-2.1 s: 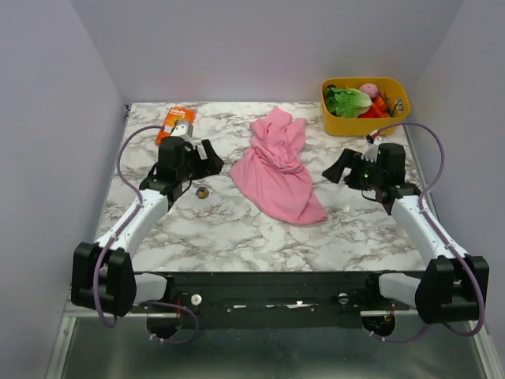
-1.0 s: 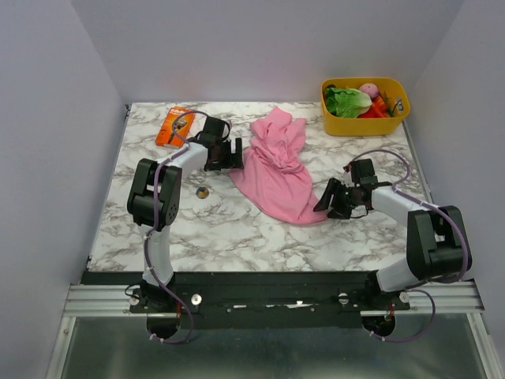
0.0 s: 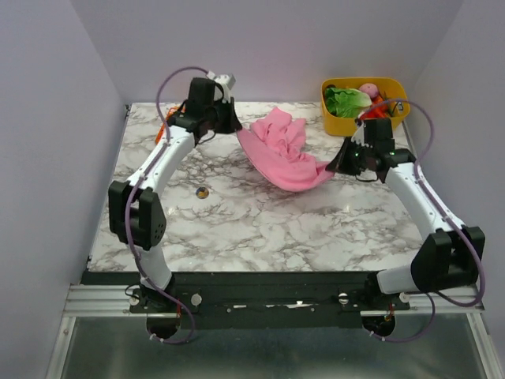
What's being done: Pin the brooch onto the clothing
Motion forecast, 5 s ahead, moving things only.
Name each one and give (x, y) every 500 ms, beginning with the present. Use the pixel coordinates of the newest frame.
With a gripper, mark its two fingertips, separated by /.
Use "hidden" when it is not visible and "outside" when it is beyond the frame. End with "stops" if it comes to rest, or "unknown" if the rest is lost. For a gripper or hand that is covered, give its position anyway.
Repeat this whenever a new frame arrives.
pink T-shirt: (283, 152) (284, 120) (279, 163) (267, 155) (259, 101) (256, 100) (260, 140) (263, 174) (266, 181) (267, 185) (267, 186)
robot's left gripper: (240, 126)/(240, 126) (202, 62)/(202, 62) (175, 57)/(175, 57) (192, 24)/(192, 24) outside (185, 122)/(185, 122) (201, 191)/(201, 191) (211, 223)/(211, 223) (207, 239)/(207, 239) (199, 253)/(214, 244) (198, 224)/(221, 213)
robot's right gripper: (328, 168)/(328, 168) (376, 104)/(376, 104) (397, 97)/(397, 97) (353, 61)/(353, 61) (346, 18)/(346, 18) (322, 144)/(322, 144) (323, 215)/(323, 215) (325, 234)/(325, 234) (328, 245)/(328, 245) (326, 245)/(338, 253) (324, 220)/(345, 231)

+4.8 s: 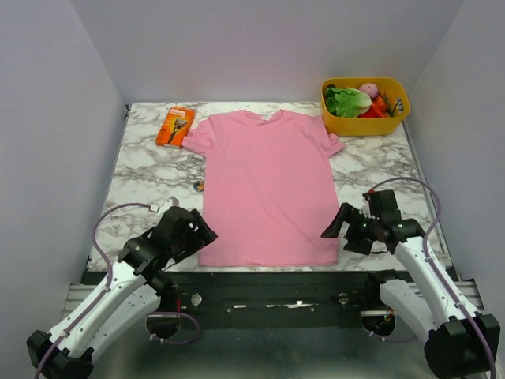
robot's left gripper: (194, 249)/(215, 236) (195, 194)/(219, 185) (188, 186)/(205, 179) (190, 190)/(202, 183) (198, 187)/(202, 184) (198, 187)/(198, 187) (192, 187)/(192, 187) (206, 195)/(206, 195) (209, 188)/(209, 188) (209, 182)/(209, 182) (203, 177)/(203, 177)
robot's right gripper: (323, 234)/(344, 247) (320, 212)/(342, 220) (305, 213)/(328, 217) (299, 214)/(322, 217) (297, 212)/(319, 215) (296, 213)/(318, 215) (293, 212)/(314, 213) stops

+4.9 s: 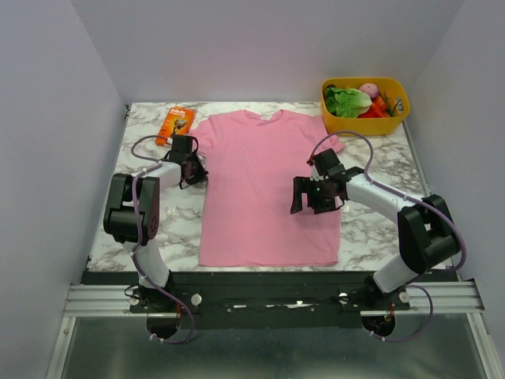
small round brooch: hidden hidden (189, 174) (189, 174) (190, 174) (190, 174) (190, 174) (189, 174) (192, 176) (193, 180) (193, 185)
robot's left gripper: (205, 177)/(205, 177) (191, 177)/(200, 172) (178, 160)/(191, 153) (179, 168)/(188, 163) (182, 174)/(189, 171) (185, 182)/(192, 178) (178, 175)/(182, 172) (179, 173)/(179, 173) (184, 170)/(184, 170) (191, 173)/(191, 173) (187, 180)/(187, 180)
robot's right gripper: (292, 211)/(314, 212) (291, 209)/(313, 209) (264, 190)/(283, 187) (220, 187)/(235, 185) (200, 179)/(210, 180) (196, 181)/(205, 182) (190, 171)/(200, 172) (191, 173)/(200, 174) (190, 172)/(199, 174) (192, 177)/(199, 179) (194, 182)/(201, 184)

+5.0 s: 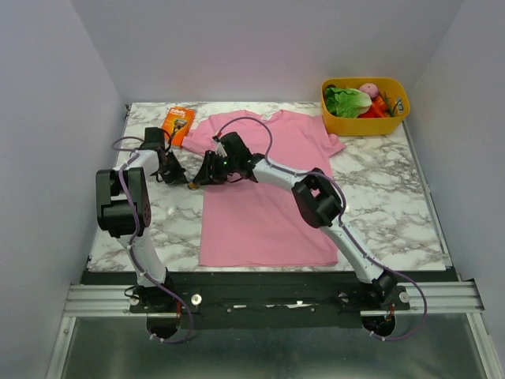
robot's left gripper: (186, 181)/(186, 181) (189, 183)/(189, 183) (181, 185)/(182, 185) (186, 194)/(187, 194) (187, 193)/(187, 193) (181, 188)/(181, 188) (187, 186)/(187, 186) (190, 185)/(190, 185) (180, 189)/(182, 188) (181, 192)/(186, 189) (187, 195)/(193, 191)

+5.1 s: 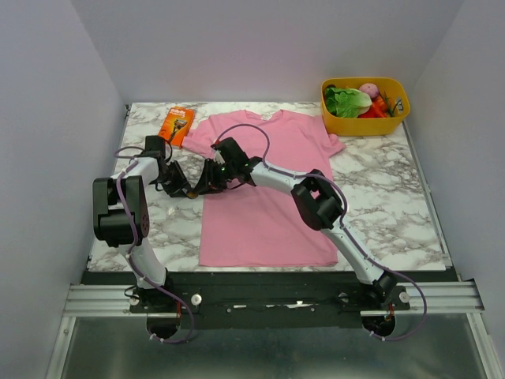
small round brooch: (193, 193) (193, 193) (193, 193) (196, 194) (199, 197) (205, 200) (208, 205) (221, 187) (233, 174) (239, 176) hidden
robot's left gripper: (187, 195)/(193, 191) (188, 194)/(193, 190) (189, 193)/(194, 189) (192, 191)/(195, 189) (194, 198)/(197, 196) (206, 203)/(208, 202) (207, 200)/(209, 198) (206, 172)/(216, 171) (213, 177)/(224, 177) (230, 172)/(244, 176) (235, 178)/(246, 183)
robot's right gripper: (194, 193)/(199, 195) (194, 193)/(199, 195) (197, 196)/(200, 197) (199, 197)/(202, 198) (201, 198)/(204, 199) (203, 197)/(205, 198) (209, 200)/(209, 200) (224, 172)/(224, 172) (237, 171)/(237, 171) (241, 171)/(241, 171) (242, 171)/(242, 171)

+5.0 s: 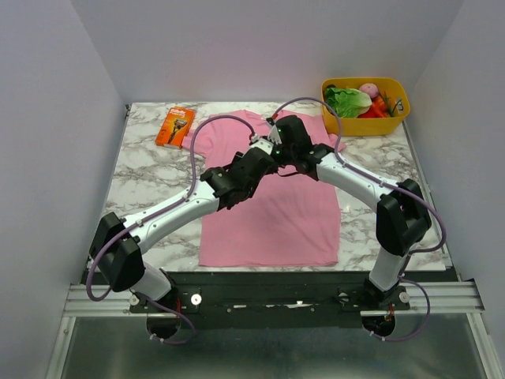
small round brooch: hidden hidden hidden hidden hidden (252, 157) (265, 164) (267, 163) (264, 163) (263, 158) (260, 154)
robot's left gripper: (235, 178)/(246, 183) (237, 174)/(246, 179) (241, 176)/(245, 178) (239, 175)/(239, 175) (231, 163)/(231, 163) (254, 162)/(254, 162) (263, 167)/(263, 167) (264, 166)/(264, 166) (261, 164)/(261, 164) (259, 160)/(259, 160) (256, 158)/(256, 158)
robot's right gripper: (242, 171)/(242, 171) (245, 168)/(245, 168) (243, 171)/(243, 171) (240, 169)/(244, 171) (251, 154)/(265, 160) (265, 158)/(274, 149) (268, 161)/(273, 151) (268, 162)/(269, 158) (268, 162)/(268, 162) (267, 165)/(270, 157) (271, 160)/(269, 150)

